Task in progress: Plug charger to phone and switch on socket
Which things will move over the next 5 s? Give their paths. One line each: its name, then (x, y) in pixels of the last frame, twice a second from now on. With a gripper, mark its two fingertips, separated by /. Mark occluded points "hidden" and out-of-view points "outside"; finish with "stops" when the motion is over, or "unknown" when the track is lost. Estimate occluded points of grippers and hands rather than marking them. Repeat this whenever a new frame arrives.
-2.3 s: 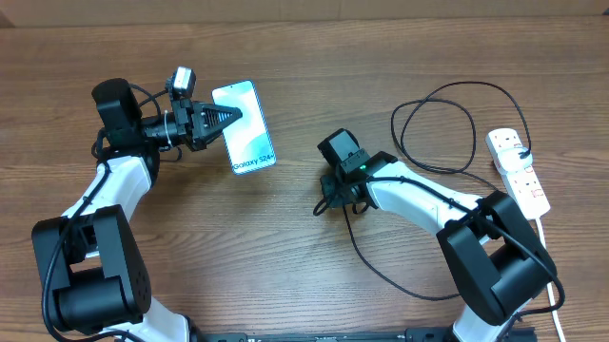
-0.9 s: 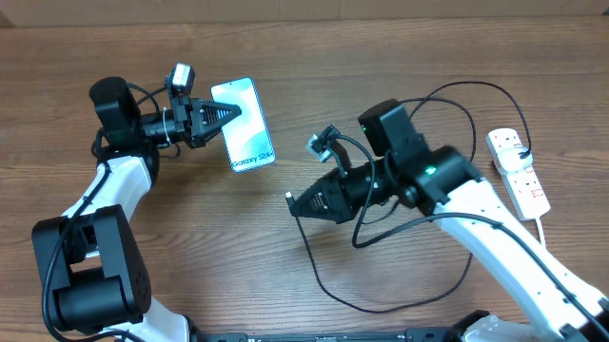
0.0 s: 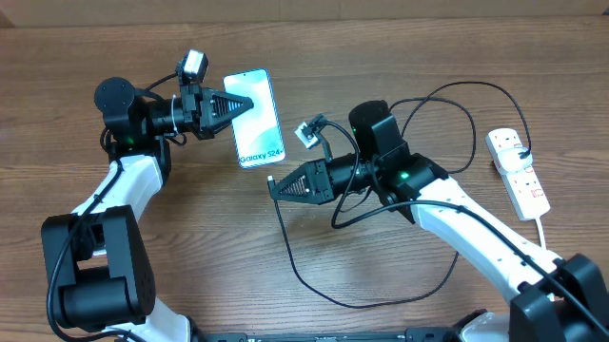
Galaxy smartphone: (254, 118) (256, 119) (258, 120) (258, 119) (258, 119) (258, 119) (262, 120) stops
black charger cable plug: (272, 185) (270, 180) (268, 175) (268, 174) (268, 174) (267, 172) (270, 174) (273, 178) (275, 177) (277, 176) (277, 172)
robot's left gripper: (251, 106)/(251, 106) (255, 107)/(255, 107) (255, 107)/(255, 107) (255, 107)/(255, 107) (255, 107)/(255, 107) (255, 106)/(255, 106) (263, 109)/(263, 108) stops
robot's right gripper: (274, 193)/(274, 193) (271, 186)/(271, 186) (271, 183)/(271, 183) (271, 182)/(271, 182) (271, 182)/(271, 182) (269, 178)/(269, 178) (282, 168)/(285, 169) (293, 192)/(317, 192) (282, 213)/(328, 196) (276, 181)/(294, 178) (277, 177)/(277, 177)

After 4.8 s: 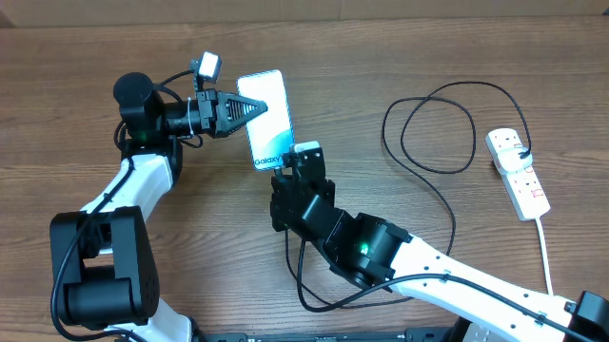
Galaxy smartphone: (266, 120) (265, 115) (270, 112) (279, 116) (305, 107) (334, 137) (275, 164) (280, 187) (281, 193) stops
black charger cable plug: (279, 175) (277, 169) (280, 166) (287, 170) (321, 156) (343, 183) (268, 213) (276, 231) (279, 236) stops
robot's left gripper: (265, 108)/(265, 108) (267, 103)/(267, 103) (271, 103)/(271, 102) (274, 113)/(274, 113) (327, 93)/(327, 93) (340, 132)/(340, 132) (277, 156)/(277, 156) (281, 183)/(282, 183) (281, 189)/(282, 189) stops
robot's right gripper: (281, 180)/(282, 180) (281, 172)/(281, 171) (284, 170)/(284, 170) (275, 183)/(307, 173) (388, 208)/(441, 196) (437, 223)/(490, 224) (443, 212)/(494, 218) (441, 217)/(492, 224) (465, 239)/(520, 252) (464, 215)/(519, 234) (365, 157)/(419, 170)

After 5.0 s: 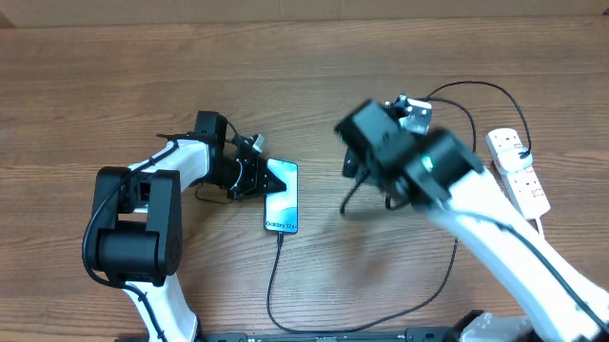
robot's left gripper: (279, 190)/(280, 189) (272, 188)/(284, 184) (262, 187)/(281, 180) (246, 200)/(271, 185) (150, 132)/(202, 109) (54, 215)/(115, 170) (51, 230)/(111, 183) (51, 230)/(111, 183) (52, 230)/(113, 183) (52, 230)/(113, 184) (53, 236)/(114, 190)
robot's right gripper: (365, 157)/(419, 170) (443, 146)/(490, 177) (454, 144)/(497, 179) (470, 153)/(512, 191) (565, 177)/(565, 177) (547, 195)/(547, 195) (543, 172)/(543, 172) (537, 172)/(537, 172) (529, 174)/(529, 174) (537, 162)/(537, 162) (530, 168)/(530, 168)

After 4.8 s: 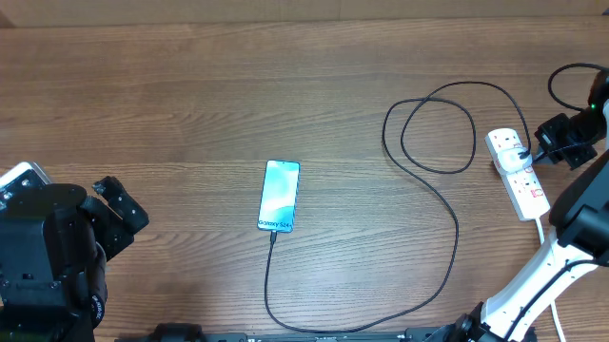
robot's right gripper: (536, 162)/(536, 162) (526, 171)/(526, 171) (550, 170)/(550, 170) (532, 162)/(532, 162) (530, 177)/(530, 177) (526, 175)/(526, 175) (522, 178)/(522, 178) (530, 178)/(530, 178) (528, 167)/(528, 167) (526, 170)/(526, 170) (522, 175)/(522, 175)

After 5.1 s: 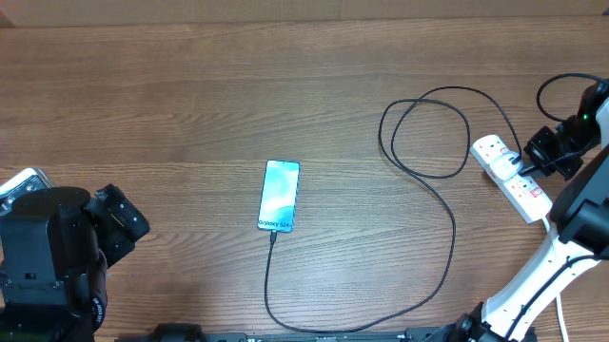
robot's left gripper: (54, 243)/(115, 197) (54, 242)/(115, 197) (58, 243)/(117, 196) (44, 280)/(103, 231) (44, 285)/(104, 236) stops
robot's right gripper: (522, 176)/(522, 176) (591, 135)/(591, 136) outside outside outside outside outside outside outside outside (512, 183)/(550, 180)

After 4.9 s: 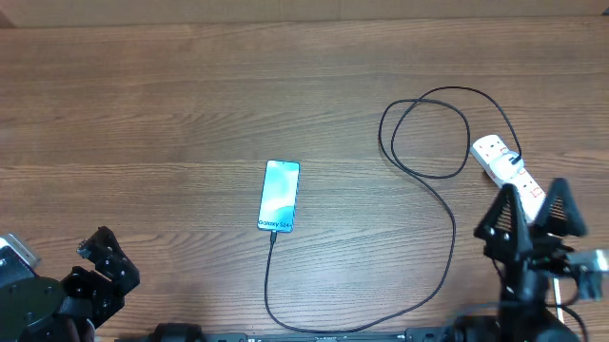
robot's left gripper: (45, 285)/(104, 236) (45, 285)/(104, 236) (45, 285)/(104, 236) (45, 285)/(104, 236) (45, 285)/(104, 236) (45, 285)/(104, 236) (57, 291)/(110, 242) (125, 225)/(171, 206) (159, 196)/(211, 196) (166, 200)/(217, 201) (166, 200)/(217, 202)
robot's right gripper: (514, 185)/(560, 180) (496, 177)/(521, 193) (488, 181)/(514, 202) (482, 182)/(516, 201) (462, 185)/(510, 195) stops

